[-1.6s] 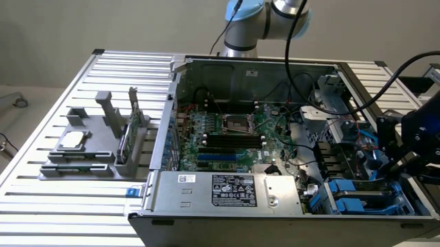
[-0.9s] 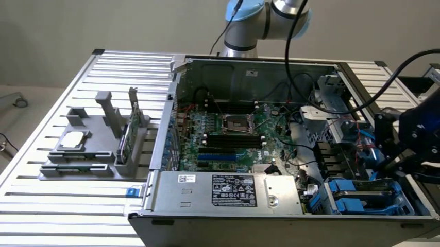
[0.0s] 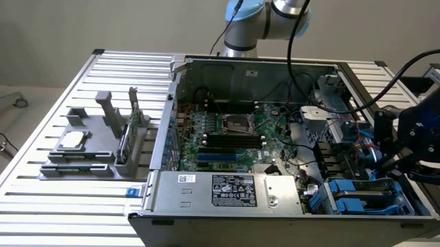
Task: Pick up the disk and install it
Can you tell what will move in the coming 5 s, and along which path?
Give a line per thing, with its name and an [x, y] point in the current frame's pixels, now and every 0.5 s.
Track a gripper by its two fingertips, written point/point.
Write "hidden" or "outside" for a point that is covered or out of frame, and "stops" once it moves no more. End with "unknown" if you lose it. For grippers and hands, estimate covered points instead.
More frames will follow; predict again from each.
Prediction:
gripper: [379, 172]/[375, 169] [377, 172]/[374, 168] [375, 171]/[372, 168] [374, 171]/[371, 167] [373, 171]/[370, 167] [375, 174]/[372, 171] [376, 177]/[374, 173] [376, 179]/[374, 175] [375, 181]/[372, 177] [375, 183]/[373, 179] [376, 185]/[374, 181]

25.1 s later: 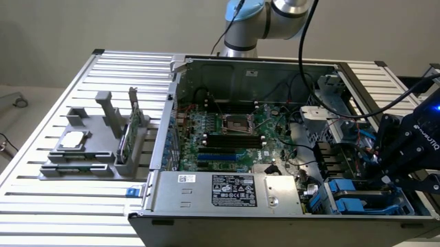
gripper: [372, 183]/[370, 179] [372, 184]/[370, 180] [372, 184]/[370, 180] [372, 184]/[370, 181] [373, 185]/[371, 181] [373, 185]/[371, 181] [373, 186]/[371, 182] [374, 189]/[370, 180] [379, 192]/[369, 172] [386, 196]/[369, 162] [393, 198]/[369, 153]

